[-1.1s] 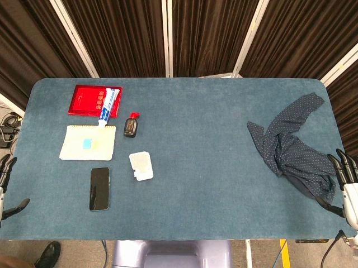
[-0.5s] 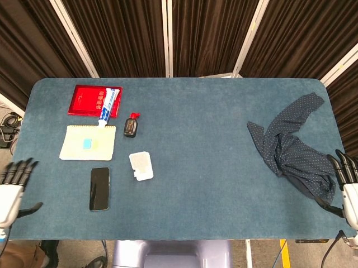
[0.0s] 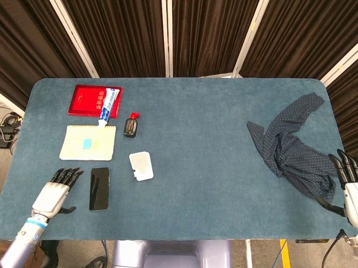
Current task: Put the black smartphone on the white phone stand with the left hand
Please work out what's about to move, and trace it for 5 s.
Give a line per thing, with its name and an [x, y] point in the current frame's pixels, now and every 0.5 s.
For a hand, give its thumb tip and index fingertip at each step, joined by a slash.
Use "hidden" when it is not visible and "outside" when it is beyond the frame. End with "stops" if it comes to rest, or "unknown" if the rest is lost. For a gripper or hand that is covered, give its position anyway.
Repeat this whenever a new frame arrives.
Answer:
black smartphone: [100, 189] [100, 189] [103, 188] [108, 188] [111, 188] [111, 188] [111, 188] [110, 189] [106, 185] [106, 157] [120, 149]
left robot hand: [76, 208]/[83, 171] [85, 206]/[93, 171] [95, 206]/[103, 171] [103, 205]/[112, 170] [107, 203]/[117, 168] [98, 197]/[115, 171] [101, 196]/[119, 175] [103, 196]/[118, 177] [98, 192]/[113, 174] [102, 169]/[119, 154] [116, 160]/[137, 152]

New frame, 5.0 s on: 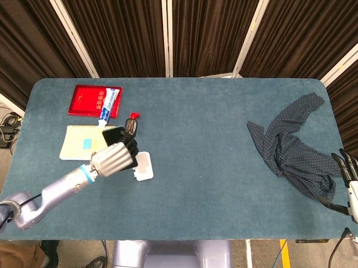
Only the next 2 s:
black smartphone: [120, 149] [133, 152] [137, 154] stops
left robot hand: [116, 160]/[137, 152] [127, 160]/[150, 156] [130, 162]/[154, 160] [131, 163]/[155, 162] [128, 163]/[162, 158]

